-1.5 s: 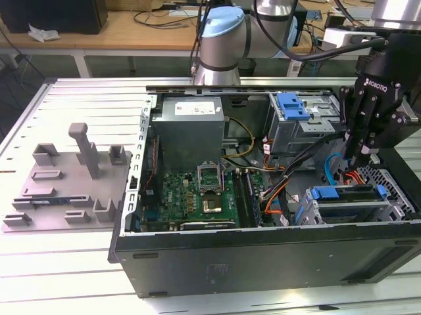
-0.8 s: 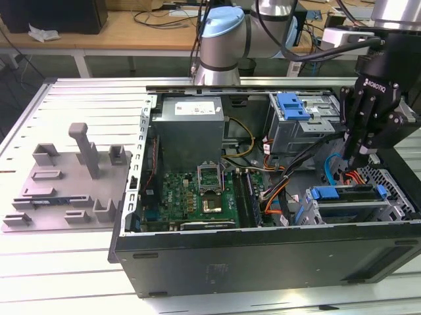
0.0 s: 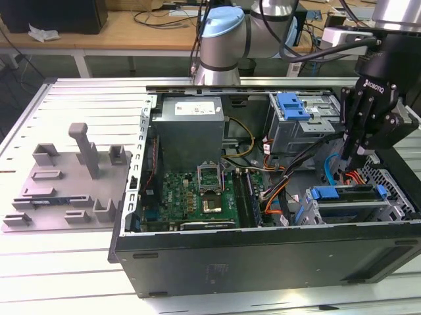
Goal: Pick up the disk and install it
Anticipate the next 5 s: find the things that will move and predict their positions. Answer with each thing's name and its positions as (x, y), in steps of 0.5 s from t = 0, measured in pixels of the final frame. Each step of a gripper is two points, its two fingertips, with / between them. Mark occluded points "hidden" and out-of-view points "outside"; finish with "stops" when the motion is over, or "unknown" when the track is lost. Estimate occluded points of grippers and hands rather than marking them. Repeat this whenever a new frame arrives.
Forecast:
gripper: (348, 159)/(354, 166) (348, 160)/(353, 166) (349, 163)/(351, 165) (349, 163)/(351, 165) (349, 163)/(351, 166) (350, 165)/(352, 167) (351, 167)/(353, 170) (353, 170)/(355, 172) (354, 172)/(356, 174) stops

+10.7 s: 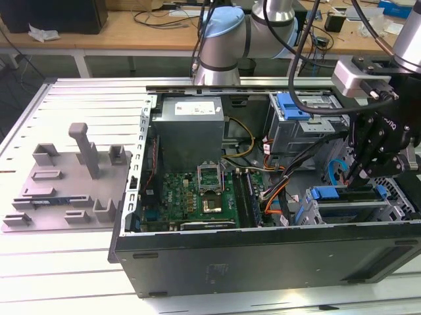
gripper: (353, 180)/(355, 183) (353, 180)/(355, 184) (352, 182)/(354, 185) (351, 183)/(353, 186) (351, 184)/(353, 187) (351, 184)/(352, 187) (350, 184)/(352, 187) (349, 182)/(353, 188) (349, 176)/(356, 186) (349, 170)/(355, 180) (346, 168)/(348, 171)

